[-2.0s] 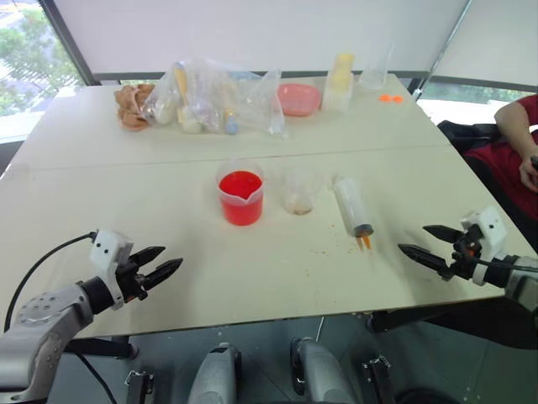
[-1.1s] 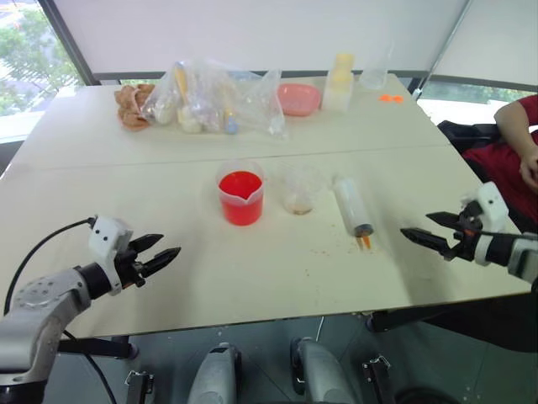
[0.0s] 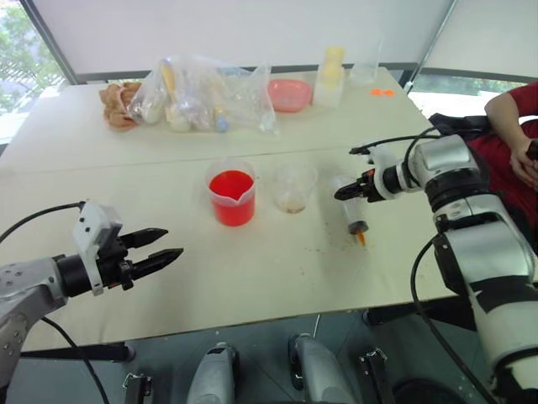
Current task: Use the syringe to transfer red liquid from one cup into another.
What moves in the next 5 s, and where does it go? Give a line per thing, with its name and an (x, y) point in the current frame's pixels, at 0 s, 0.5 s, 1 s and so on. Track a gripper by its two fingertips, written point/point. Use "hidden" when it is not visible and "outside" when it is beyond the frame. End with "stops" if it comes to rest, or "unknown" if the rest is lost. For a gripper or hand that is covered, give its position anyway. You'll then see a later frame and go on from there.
clear syringe with orange tip: (349, 203) (353, 163) (277, 71) (231, 106) (228, 136) (226, 146) (227, 149) (228, 149) (223, 145) (221, 132) (263, 75)
left gripper: (168, 231)/(184, 249) (152, 220)/(168, 236) (146, 182)/(165, 194) (149, 148)/(170, 160) (176, 106)/(198, 122) (201, 87)/(219, 102) (216, 96)/(219, 104) (214, 91)/(217, 98) (200, 80)/(208, 92) (171, 90)/(201, 117) (171, 143)/(195, 162)
right gripper: (338, 191)/(334, 196) (341, 153)/(337, 157) (292, 49)/(258, 61) (244, 90)/(214, 98) (238, 120)/(212, 129) (234, 131)/(209, 141) (236, 134)/(212, 143) (237, 134)/(214, 143) (234, 136)/(210, 145) (232, 126)/(208, 135) (277, 65)/(245, 67)

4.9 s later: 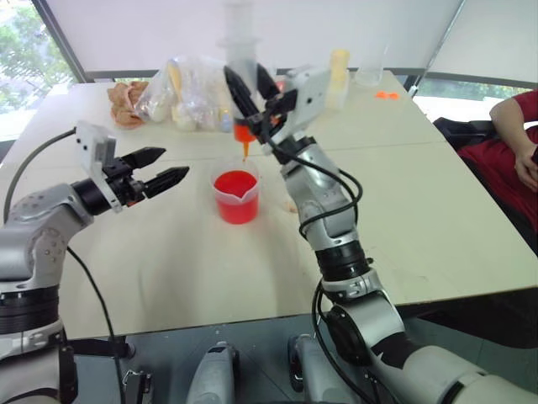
clear syringe with orange tip: (242, 74) (323, 81) (311, 102) (303, 117) (301, 124) (299, 131) (297, 137) (303, 130) (336, 89) (372, 156) (358, 205)
left gripper: (166, 149)/(190, 167) (199, 114)/(222, 137) (252, 59)/(277, 86) (288, 31)/(310, 58) (299, 44)/(306, 60) (298, 61)/(303, 73) (298, 78)/(299, 86) (287, 80)/(291, 91) (237, 69)/(255, 98) (221, 185)/(236, 220) (225, 229)/(242, 259)
right gripper: (256, 63)/(224, 66) (337, 74)/(307, 74) (325, 95)/(297, 95) (317, 110)/(290, 111) (313, 118)/(287, 119) (310, 120)/(285, 123) (307, 123)/(282, 127) (315, 115)/(289, 118) (354, 76)/(326, 71) (368, 141)/(358, 142) (342, 189)/(336, 193)

